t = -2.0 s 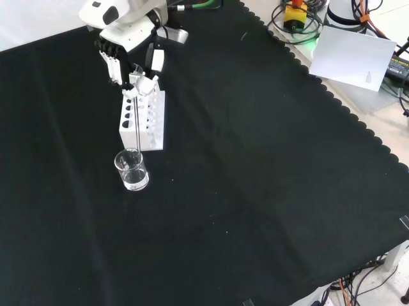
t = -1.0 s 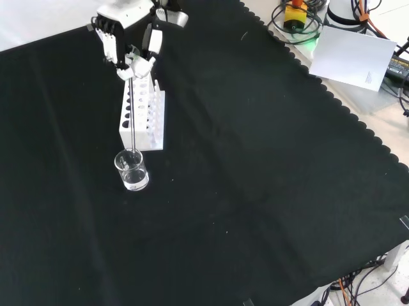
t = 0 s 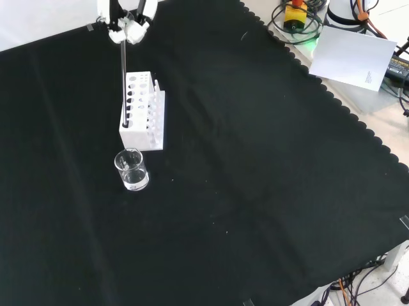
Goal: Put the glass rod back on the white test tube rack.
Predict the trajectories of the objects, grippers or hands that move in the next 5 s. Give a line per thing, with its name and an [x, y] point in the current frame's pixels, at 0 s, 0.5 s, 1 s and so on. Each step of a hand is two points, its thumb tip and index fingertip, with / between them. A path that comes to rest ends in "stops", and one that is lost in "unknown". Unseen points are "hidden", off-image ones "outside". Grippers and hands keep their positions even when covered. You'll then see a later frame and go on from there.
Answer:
glass rod: [124, 78] [120, 68] [116, 61] [114, 47] [113, 38] [114, 34] [116, 31] [120, 30] [128, 31] [139, 34] [146, 38]
white robot hand: [128, 38]/[120, 39] [124, 29]/[115, 30] [121, 23]/[112, 22] [118, 8]/[109, 8] [117, 3]/[108, 1] outside outside outside outside [149, 0]/[140, 0] [150, 3]/[141, 1]

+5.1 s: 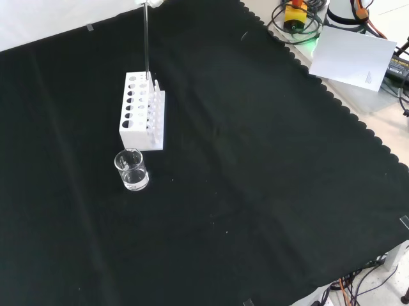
glass rod: [146, 40] [144, 41] [142, 42] [142, 45] [142, 49] [142, 52] [142, 61] [141, 68] [141, 70] [142, 73] [142, 75]
white robot hand: [151, 4]/[142, 1] [149, 5]/[140, 2] [146, 6]/[138, 3] [145, 10]/[137, 7] [144, 13]/[136, 12] [143, 17]/[135, 16] [142, 27]/[134, 27] [141, 35]/[133, 35] [141, 37]/[134, 38] [142, 40]/[134, 41] [142, 44]/[134, 44]

